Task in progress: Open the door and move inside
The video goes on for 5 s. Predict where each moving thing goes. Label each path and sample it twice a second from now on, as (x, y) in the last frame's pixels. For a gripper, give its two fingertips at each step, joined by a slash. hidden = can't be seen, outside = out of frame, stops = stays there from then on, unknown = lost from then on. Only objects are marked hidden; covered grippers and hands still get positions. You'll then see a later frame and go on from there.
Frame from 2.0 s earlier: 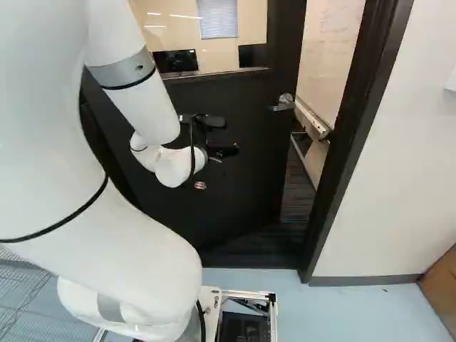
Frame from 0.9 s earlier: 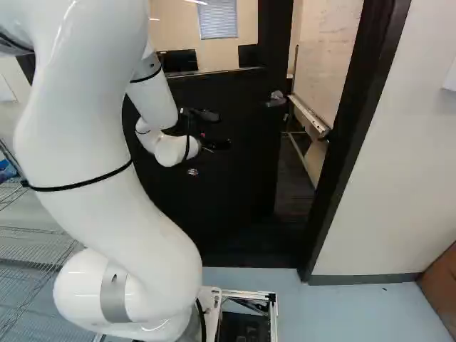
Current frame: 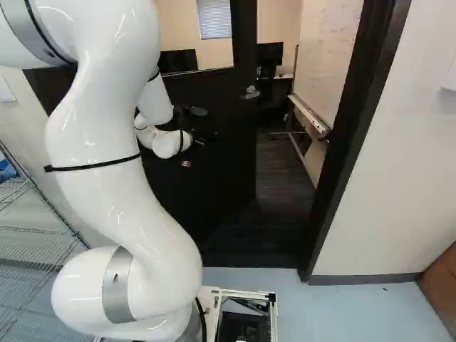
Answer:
dark door with glass window: (182, 115) (173, 113) (166, 111) (159, 110) (154, 108) (149, 108) (144, 107) stops
black robot gripper: (217, 137)/(216, 133) (212, 134)/(211, 130) (207, 132)/(206, 128) (201, 129)/(200, 126) (196, 127)/(195, 124) (192, 126)/(190, 123) (189, 125)/(187, 122) (194, 126)/(192, 123) (203, 127)/(201, 123) (206, 127)/(204, 124) (209, 128)/(207, 125)

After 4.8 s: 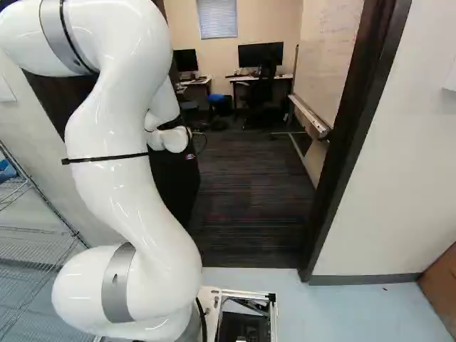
dark door with glass window: (142, 107) (142, 107) (142, 107) (142, 107) (142, 107) (142, 107) (142, 107) (142, 107) (139, 109) (124, 118) (110, 127)
black robot gripper: (207, 128)/(205, 124) (211, 129)/(209, 125) (217, 134)/(214, 130) (223, 145)/(220, 140) (229, 155)/(225, 150) (232, 164)/(227, 158) stops

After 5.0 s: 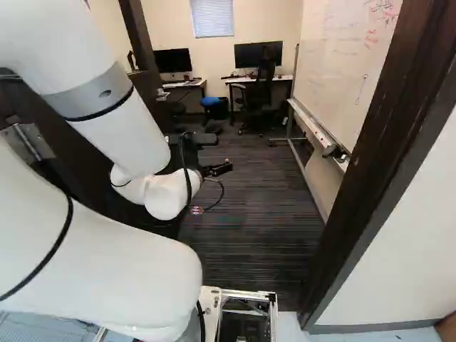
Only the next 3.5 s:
dark door with glass window: (110, 127) (90, 142) (70, 157) (58, 176) (47, 202) (39, 241) (32, 286) (28, 314)

